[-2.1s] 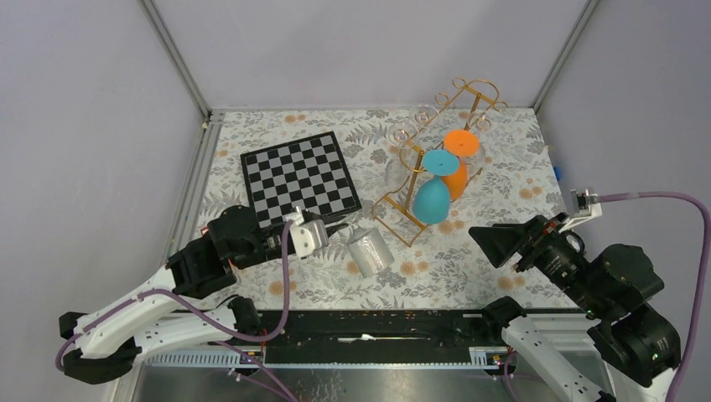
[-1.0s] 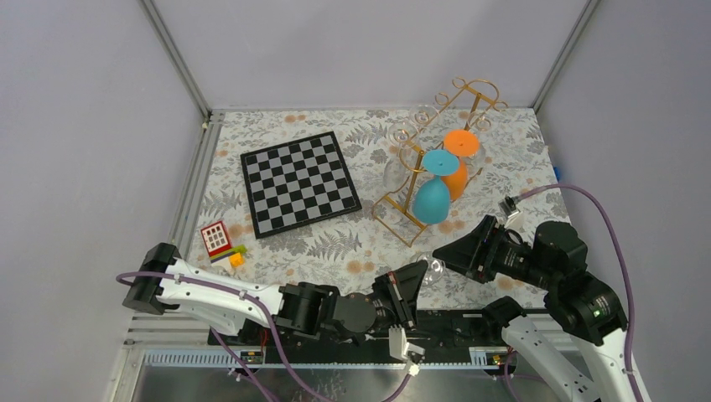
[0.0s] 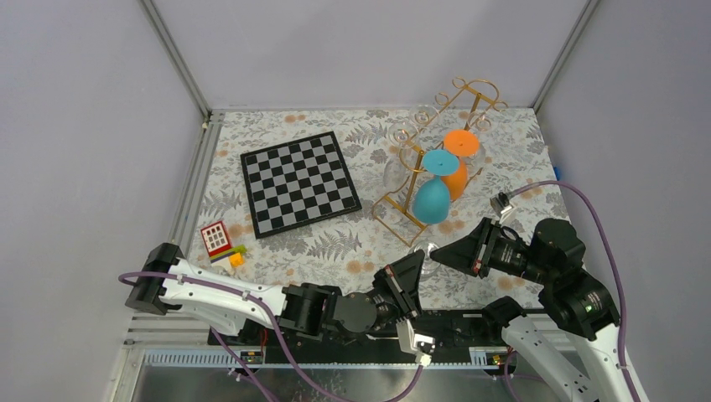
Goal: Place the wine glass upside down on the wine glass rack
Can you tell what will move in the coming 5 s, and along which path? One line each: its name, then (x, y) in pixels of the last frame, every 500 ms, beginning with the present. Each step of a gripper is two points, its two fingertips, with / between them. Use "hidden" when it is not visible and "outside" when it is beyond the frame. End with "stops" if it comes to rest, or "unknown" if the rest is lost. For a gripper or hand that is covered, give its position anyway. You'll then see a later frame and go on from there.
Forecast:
clear patterned wine glass: (427, 262) (429, 269) (443, 277) (453, 281) (459, 275) (472, 256) (492, 215) (519, 165) (514, 135) (508, 126) (508, 124)
robot's left gripper: (422, 253)/(422, 254) (426, 234)/(416, 255) (382, 212)/(389, 246) (338, 207)/(364, 239) (333, 216)/(364, 233) (318, 220)/(349, 226) (315, 223)/(346, 229) (312, 226)/(342, 233) (305, 224)/(336, 232) stops
robot's right gripper: (431, 253)/(431, 253) (430, 260)/(430, 260) (444, 272)/(444, 272) (451, 277)/(451, 277) (450, 276)/(450, 276) (467, 247)/(467, 247) (482, 199)/(482, 199) (520, 147)/(520, 147) (520, 119)/(520, 119) (517, 108)/(517, 108) (518, 106)/(518, 106)

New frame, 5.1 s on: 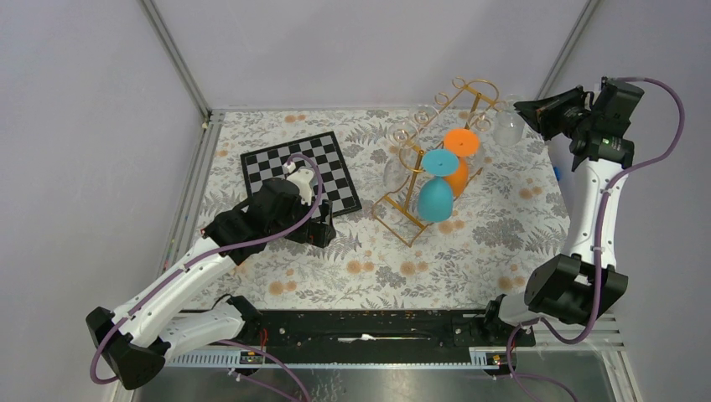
clear patterned wine glass: (508, 123) (504, 121) (501, 121) (499, 121) (498, 119) (496, 117) (493, 118) (495, 127) (499, 145) (500, 151) (506, 144)
robot's left gripper: (303, 225)/(334, 233) (303, 225)/(335, 233) (304, 225)/(335, 234) (304, 225)/(335, 234) (304, 225)/(335, 234) (304, 225)/(335, 234) (304, 225)/(335, 234) (306, 227)/(337, 234) (336, 225)/(363, 219) (382, 188)/(398, 177) (399, 168)/(408, 158)
robot's right gripper: (517, 106)/(517, 106) (516, 103)/(516, 103) (508, 103)/(508, 103) (508, 105)/(508, 105) (507, 101)/(507, 101) (505, 100)/(505, 100) (503, 101)/(503, 101) (503, 108)/(503, 108) (505, 132)/(505, 132) (505, 138)/(505, 138) (512, 129)/(512, 129)

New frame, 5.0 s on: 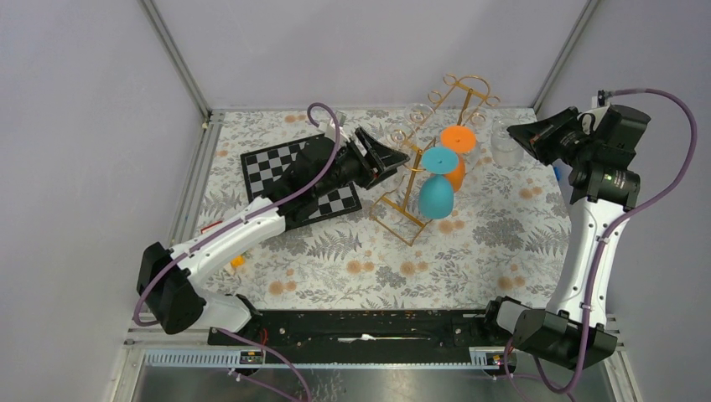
clear patterned wine glass: (505, 144) (509, 141) (509, 141) (506, 141) (502, 141) (499, 141) (497, 141) (495, 141) (486, 146) (491, 131) (493, 94)
gold wire glass rack: (434, 160) (434, 160) (435, 160) (425, 167) (414, 175) (403, 183) stops
teal wine glass: (438, 185) (438, 185) (438, 187) (424, 197) (410, 207) (396, 217) stops
orange wine glass: (452, 162) (452, 162) (453, 163) (441, 173) (429, 182) (417, 192) stops
clear wine glass: (394, 161) (394, 161) (396, 162) (383, 170) (370, 179) (357, 187) stops
clear wine glass: (419, 135) (419, 135) (420, 137) (406, 145) (392, 154) (377, 163) stops
clear wine glass: (471, 141) (471, 141) (472, 142) (461, 151) (450, 160) (439, 169) stops
robot's left gripper: (398, 168)/(408, 157) (410, 161)/(413, 156) (414, 160)/(415, 159) (410, 165)/(411, 164) (391, 180)/(392, 179) (368, 191)/(370, 189) (353, 202)/(367, 189) (333, 215)/(354, 204) (316, 223)/(341, 213) (306, 225)/(335, 217) (302, 223)/(332, 216)
robot's right gripper: (511, 129)/(511, 129) (514, 127)/(514, 127) (515, 127)/(515, 127) (514, 127)/(514, 127) (512, 127)/(512, 127) (507, 130)/(507, 130) (505, 130)/(505, 130) (503, 130)/(503, 130) (491, 130)/(491, 130) (500, 118)/(500, 118) (496, 74)/(496, 74)

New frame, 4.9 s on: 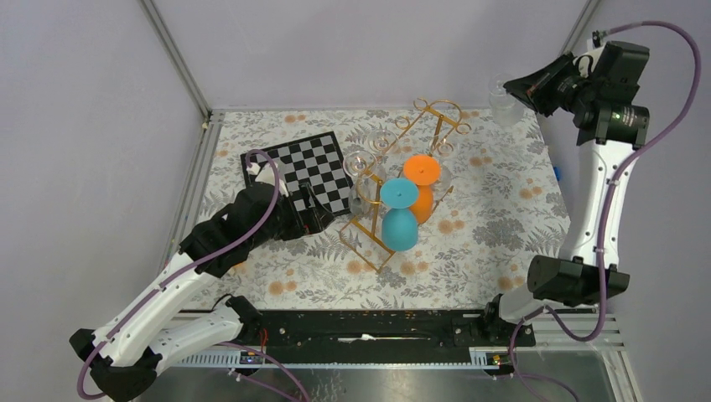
clear patterned wine glass: (505, 102) (463, 73) (421, 73) (400, 101) (392, 109) (390, 117) (391, 122) (394, 127) (397, 127) stops
robot's left gripper: (303, 223)/(333, 216) (300, 226)/(331, 220) (301, 230)/(331, 223) (304, 232)/(334, 226) (305, 232)/(335, 226) (305, 232)/(335, 226) (305, 232)/(335, 226) (310, 229)/(338, 222) (316, 226)/(344, 219) stops
robot's right gripper: (506, 86)/(506, 86) (465, 54)/(465, 54) (424, 58)/(424, 58) (403, 83)/(403, 83) (397, 94)/(397, 94) (397, 105)/(397, 105) (398, 110)/(398, 110) (401, 119)/(401, 119) (405, 112)/(405, 112) (408, 109)/(408, 109) (409, 116)/(409, 116)

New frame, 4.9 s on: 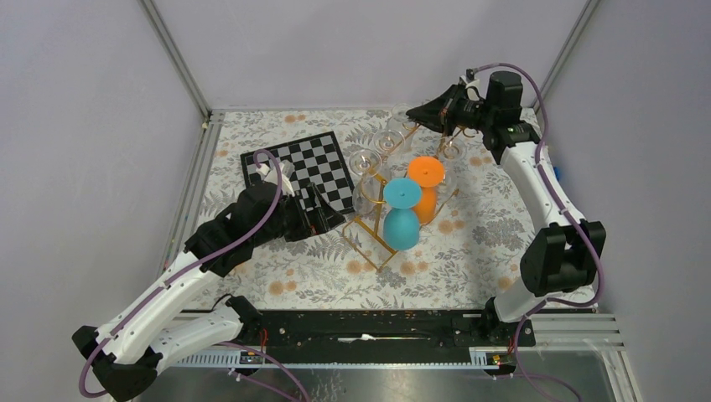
robot's left gripper: (317, 226)/(344, 218) (319, 226)/(345, 218) (343, 213)/(361, 206) (360, 195)/(372, 191) (397, 137)/(404, 137) (431, 154)/(432, 154) (431, 139)/(431, 139) (433, 144)/(433, 144) (427, 145)/(427, 145) (420, 140)/(421, 140) (420, 139)/(420, 140)

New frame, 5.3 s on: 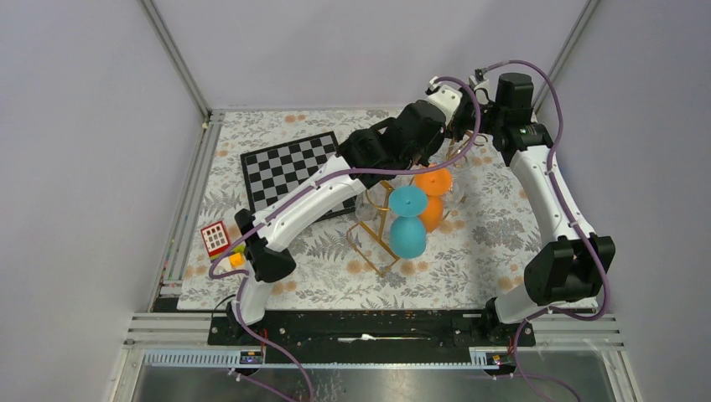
clear patterned wine glass: hidden hidden hidden hidden (442, 138) (439, 136) (435, 132) (432, 129) (430, 126) (428, 122) (428, 119)
teal wine glass: (408, 223) (407, 223) (406, 223) (399, 220) (378, 204) (387, 208) stops
clear wine glass: (368, 193) (369, 191) (370, 190) (371, 188) (367, 178) (366, 177) (366, 177) (366, 176) stops
clear wine glass: (392, 169) (393, 169) (395, 168) (398, 167) hidden hidden hidden hidden (397, 158) stops
robot's right gripper: (417, 123)/(417, 123) (418, 123)/(418, 123) (423, 124)/(423, 124) (430, 124)/(430, 124) (439, 122)/(439, 122) (438, 122)/(438, 122) (438, 119)/(438, 119) (438, 117)/(438, 117) (435, 115)/(435, 115) (434, 107)/(434, 107) (434, 104)/(434, 104)

